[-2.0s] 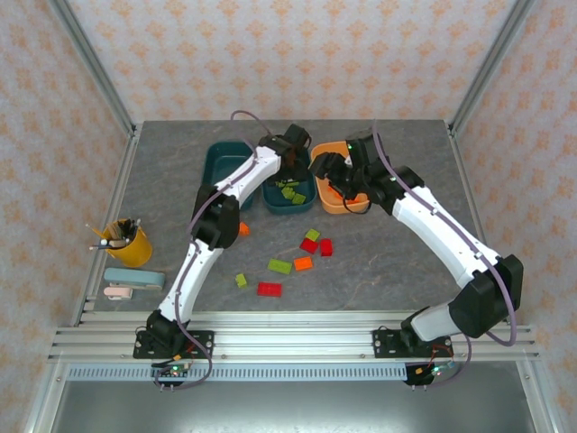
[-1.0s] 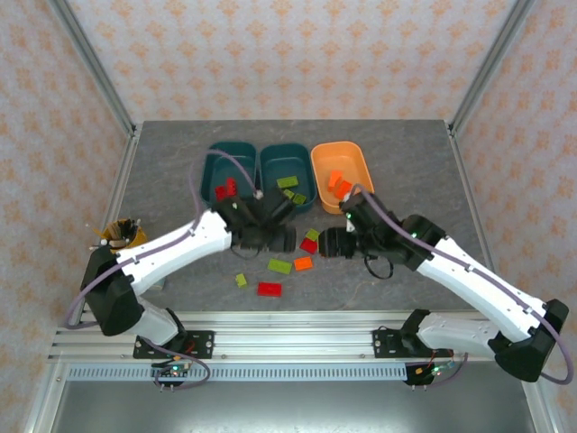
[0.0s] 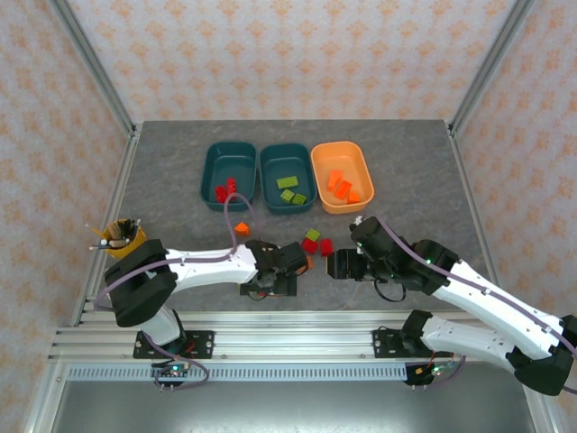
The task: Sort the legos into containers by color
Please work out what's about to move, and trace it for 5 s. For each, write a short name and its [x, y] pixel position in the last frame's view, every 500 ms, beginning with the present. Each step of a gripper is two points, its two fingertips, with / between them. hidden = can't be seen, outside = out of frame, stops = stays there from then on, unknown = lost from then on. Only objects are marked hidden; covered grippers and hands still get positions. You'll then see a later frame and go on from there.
long red brick: [269, 289] hidden hidden hidden [239, 182] [241, 183] stops
robot's left gripper: [254, 288]/[286, 289] [261, 288]/[284, 288] [261, 259]/[281, 258] [229, 193]/[247, 185] [235, 186]/[245, 171] [239, 191]/[245, 173] [240, 190]/[246, 167] [206, 174]/[224, 143] [165, 267]/[186, 238] [164, 281]/[184, 253] [171, 277]/[191, 252]
robot's right gripper: [331, 265]/[352, 265] [330, 264]/[351, 264] [332, 251]/[353, 253] [302, 195]/[320, 204] [284, 171]/[301, 183] [284, 172]/[301, 184] [281, 171]/[298, 182] [256, 206]/[278, 204] [237, 234]/[258, 224] [234, 235]/[249, 226] [237, 232]/[245, 227]

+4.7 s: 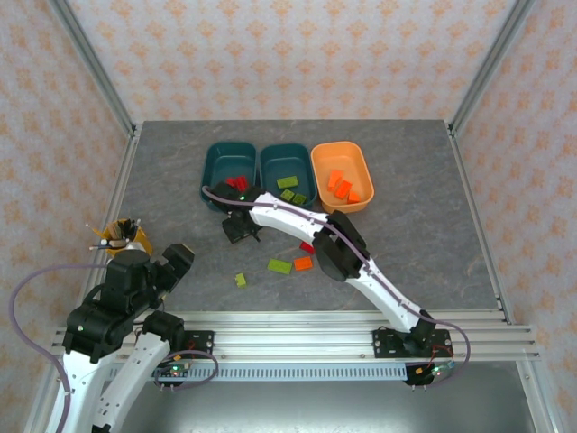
small green brick: [241, 281] [241, 281] [241, 281] [241, 281] [241, 281] [241, 281] [241, 281] [241, 281] [241, 281] [249, 256] [271, 194]
robot's left gripper: [168, 280]/[188, 253] [173, 275]/[194, 250] [207, 237]/[234, 220] [266, 206]/[296, 198] [273, 200]/[303, 191] [248, 216]/[280, 206] [218, 275]/[246, 265] [232, 281]/[249, 273] [234, 282]/[245, 278] [239, 268]/[247, 266] [267, 188]/[274, 186]
robot's right gripper: [236, 236]/[249, 228] [238, 232]/[246, 228] [290, 177]/[299, 176] [340, 160]/[348, 163] [341, 164]/[351, 169] [326, 148]/[342, 153] [292, 235]/[309, 232] [294, 247]/[311, 245] [294, 247]/[311, 244] [291, 232]/[308, 231] [317, 163]/[330, 172]

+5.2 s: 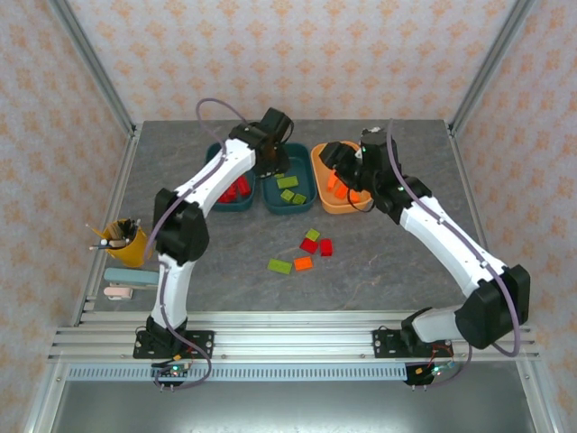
rectangular orange brick: [303, 263] [303, 263] [303, 263] [303, 263] hidden hidden [303, 263] hidden hidden [325, 166] hidden
robot's left gripper: [273, 172]/[280, 170] [277, 171]/[287, 168] [269, 160]/[289, 154] [241, 206]/[264, 198] [219, 262]/[243, 254] [214, 263]/[238, 254] [214, 263]/[238, 254] [215, 263]/[239, 253] [245, 237]/[270, 228] [273, 188]/[299, 179] [280, 183]/[306, 175]
robot's right gripper: [323, 153]/[334, 164] [329, 149]/[340, 160] [335, 175]/[351, 183] [321, 213]/[339, 211] [294, 266]/[319, 260] [298, 268]/[320, 263] [296, 262]/[315, 260] [298, 260]/[312, 259] [311, 208]/[324, 210] [328, 157]/[337, 161] [329, 157]/[337, 160]

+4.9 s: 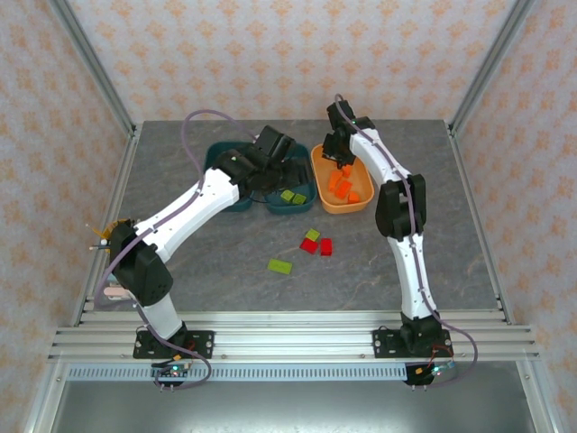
short red brick: [308, 245] [308, 245] hidden [308, 245] [308, 245] hidden hidden hidden hidden [227, 164] [228, 169]
robot's left gripper: [280, 182]/[306, 174] [284, 223]/[310, 222] [287, 252]/[309, 253] [299, 247]/[318, 237] [301, 253]/[317, 241] [304, 254]/[316, 244] [295, 259]/[305, 250] [291, 252]/[299, 247] [256, 208]/[264, 203] [225, 168]/[232, 164] [225, 172]/[233, 169]
robot's right gripper: [329, 157]/[337, 160] [343, 179]/[358, 184] [354, 250]/[373, 258] [354, 251]/[373, 259] [354, 251]/[373, 259] [354, 251]/[373, 259] [354, 251]/[372, 259] [347, 243]/[364, 252] [325, 221]/[339, 230] [292, 163]/[307, 172] [291, 162]/[306, 172]

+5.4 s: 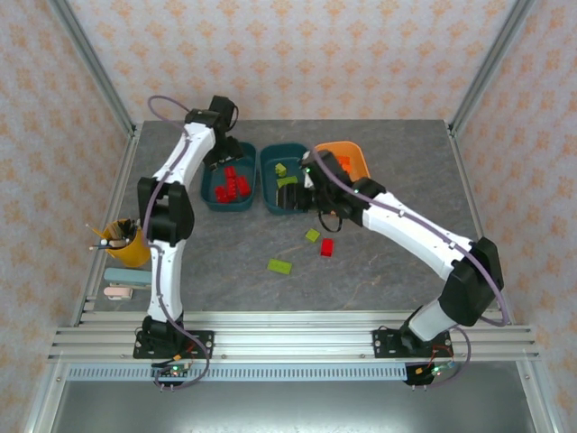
long green brick: [279, 266] [279, 266] [279, 266] [284, 265] [287, 250] [290, 203] [294, 171] [298, 170] stops
robot's left gripper: [216, 167]/[235, 159] [200, 224]/[225, 209] [191, 269]/[213, 252] [194, 271]/[215, 254] [199, 267]/[220, 250] [222, 229]/[242, 211] [234, 203]/[254, 186] [236, 203]/[255, 186] [237, 215]/[258, 199] [269, 251]/[296, 247] [310, 253]/[337, 255]
robot's right gripper: [282, 198]/[303, 198] [279, 265]/[295, 250] [276, 276]/[290, 258] [279, 270]/[288, 259] [283, 259]/[289, 253] [293, 176]/[301, 175] [291, 171]/[299, 170] [292, 166]/[307, 164] [281, 150]/[297, 148] [336, 205]/[358, 208] [369, 256]/[393, 266]

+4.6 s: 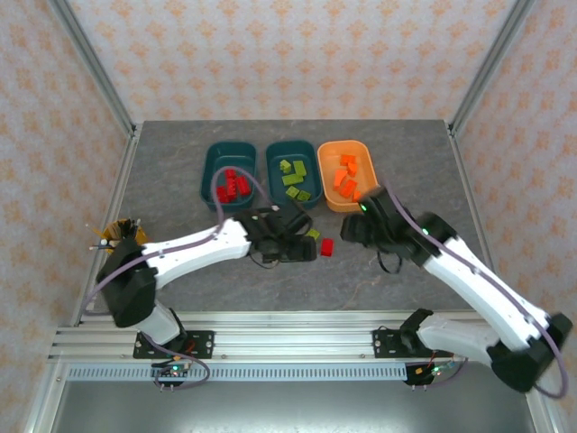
short red brick: [326, 247] hidden hidden hidden hidden [243, 169] [245, 167] stops
robot's left gripper: [281, 255]/[309, 254] [314, 253]/[339, 255] [319, 247]/[335, 249] [318, 239]/[330, 241] [250, 181]/[262, 177] [235, 168]/[245, 163] [237, 166]/[250, 160] [227, 161]/[248, 150] [225, 241]/[250, 232] [215, 250]/[237, 239] [216, 244]/[239, 232]
robot's right gripper: [348, 228]/[371, 233] [372, 258]/[395, 268] [375, 262]/[397, 272] [370, 261]/[391, 270] [296, 212]/[318, 214] [271, 181]/[293, 184] [271, 170]/[292, 174] [302, 206]/[327, 211] [306, 226]/[326, 236] [310, 234]/[321, 240] [305, 216]/[314, 220]

